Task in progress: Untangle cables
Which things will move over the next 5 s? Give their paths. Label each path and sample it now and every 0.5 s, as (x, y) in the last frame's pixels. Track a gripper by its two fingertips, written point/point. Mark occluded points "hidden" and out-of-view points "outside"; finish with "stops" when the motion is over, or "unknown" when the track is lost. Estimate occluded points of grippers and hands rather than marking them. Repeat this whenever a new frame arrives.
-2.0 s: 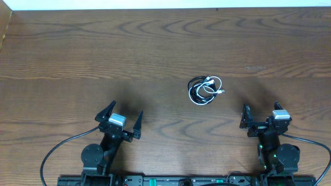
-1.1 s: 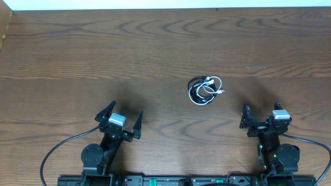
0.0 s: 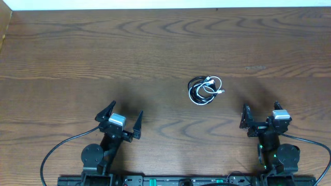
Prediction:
robot's left gripper: (116, 102)/(141, 112) (116, 102)/(141, 112) (117, 103)/(141, 111) (120, 109)/(142, 113) (120, 109)/(142, 111) (119, 109)/(142, 108) (114, 100)/(139, 99) (114, 103)/(139, 102) (110, 93)/(136, 92) (120, 83)/(143, 81) (152, 66)/(174, 68)
robot's right gripper: (245, 104)/(273, 103) (245, 104)/(273, 103) (245, 104)/(272, 103) (244, 104)/(270, 104) (236, 112)/(260, 112) (235, 112)/(260, 113) (237, 111)/(262, 110) (237, 108)/(263, 107) (235, 109)/(261, 107) stops

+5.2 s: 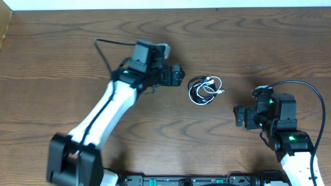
white cable: (206, 90) (206, 90) (208, 100) (209, 110) (210, 120) stops
black cable bundle: (202, 89) (202, 90) (205, 101) (208, 112) (210, 122) (212, 125) (214, 127) (215, 129) stops
robot's left gripper: (163, 72)/(185, 74) (186, 85)/(204, 89) (198, 100)/(199, 100) (187, 111)/(188, 112) (200, 116)/(201, 117) (198, 115)/(206, 121) (200, 120)/(205, 123) (199, 120)/(207, 126) (199, 117)/(208, 123) (198, 118)/(207, 124) (205, 128)/(206, 129)
robot's right gripper: (235, 109)/(260, 107) (235, 109)/(260, 107) (235, 109)/(260, 108) (229, 111)/(253, 108) (224, 110)/(245, 106) (220, 115)/(240, 112) stops

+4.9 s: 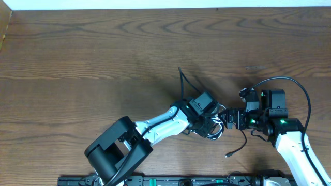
white cable: (211, 122) (212, 120) (212, 113) (207, 113) (193, 114) (192, 117) (205, 118) (212, 120) (216, 123) stops
black cable bundle: (216, 130) (215, 128) (213, 120) (211, 116) (203, 108) (195, 117) (203, 120) (210, 119) (213, 117) stops
robot's left gripper: (202, 125)/(210, 131) (204, 116)/(205, 116) (208, 110)/(208, 110) (209, 105)/(210, 106) (189, 84)/(190, 84) (189, 96)/(190, 97) (212, 104)/(212, 105) (198, 110)/(198, 110) (191, 107)/(193, 108) (187, 108)/(193, 110) (190, 104)/(199, 106)
robot's right gripper: (219, 115)/(239, 113) (219, 115)/(239, 113) (215, 110)/(232, 108) (217, 111)/(232, 110) (213, 111)/(230, 108) (210, 104)/(225, 97) (215, 102)/(217, 101) (234, 109)/(234, 109) (249, 117)/(256, 120) (231, 124)/(245, 128) (232, 128)/(243, 131)

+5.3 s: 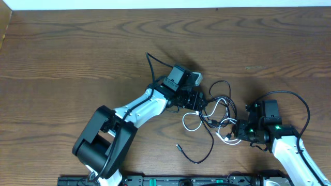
white cable: (216, 123) (216, 123) (216, 123) (217, 124) (211, 119) (206, 114) (204, 115) (206, 107) (203, 114) (204, 121) (211, 126)
black cable bundle: (213, 117) (213, 117) (213, 117) (214, 118) (195, 111) (175, 105) (161, 96) (136, 91) (149, 113) (163, 126) (173, 128)
robot's left gripper: (195, 100)/(207, 103) (198, 97)/(210, 105) (202, 99)/(214, 108) (206, 106)/(208, 107) (192, 99)/(193, 99) (162, 78)/(163, 79) (135, 68)/(136, 68) (121, 64)/(122, 64) (152, 97)/(152, 97) (182, 112)/(183, 113) (199, 114)/(199, 115)
robot's right gripper: (233, 129)/(242, 131) (233, 129)/(242, 131) (232, 129)/(242, 131) (232, 129)/(242, 131) (238, 130)/(238, 130) (238, 130)/(238, 130) (245, 133)/(245, 133) (248, 132)/(248, 132) (242, 125)/(242, 125) (218, 111)/(225, 112) (210, 115)/(217, 116)

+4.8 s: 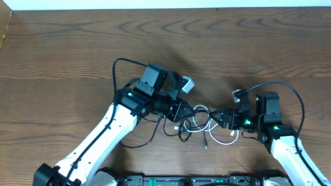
white cable: (209, 126) (212, 127) (214, 127) (214, 127) (213, 127) (212, 126) (219, 128) (244, 124) (266, 101) (285, 75) hidden
black cable bundle: (172, 128) (175, 129) (176, 130) (176, 130) (176, 130) (176, 129) (174, 125) (175, 121) stops
robot's left gripper: (195, 113)/(195, 113) (202, 118)/(202, 118) (201, 117)/(202, 118) (201, 117)/(201, 117) (201, 117)/(201, 117) (199, 116)/(200, 117) (171, 110)/(172, 111) (165, 110)/(166, 110) stops
robot's right gripper: (210, 115)/(219, 115) (212, 116)/(219, 117) (215, 117)/(223, 120) (213, 117)/(218, 119) (209, 120)/(213, 121) (211, 120)/(211, 120) (227, 122)/(227, 122) (261, 121)/(261, 121) (262, 101)/(262, 101) outside outside

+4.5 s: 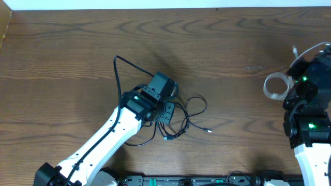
white cable: (285, 75) hidden hidden (319, 77) (312, 72) (315, 77) (315, 80) stops
black cable bundle: (175, 121) (175, 121) (175, 121) (175, 121) (176, 120) (183, 110) (189, 110) (190, 112) (187, 103) (190, 105) (196, 107)
robot's left gripper: (165, 110)/(166, 110) (165, 110)/(166, 110) (165, 110)/(166, 111) (165, 110)/(166, 111) (165, 110)/(166, 110) (198, 92)/(199, 92) (207, 90)/(208, 91) (207, 88)/(208, 89) (197, 71)/(198, 71) (199, 72)/(204, 71) (163, 103)/(171, 102)
robot's right gripper: (324, 55)/(324, 55) outside outside outside (303, 60)/(321, 67) (238, 92)/(254, 94) (212, 102)/(223, 98) (210, 103)/(219, 99) (192, 112)/(200, 104) (195, 103)/(195, 103) (219, 99)/(219, 99)

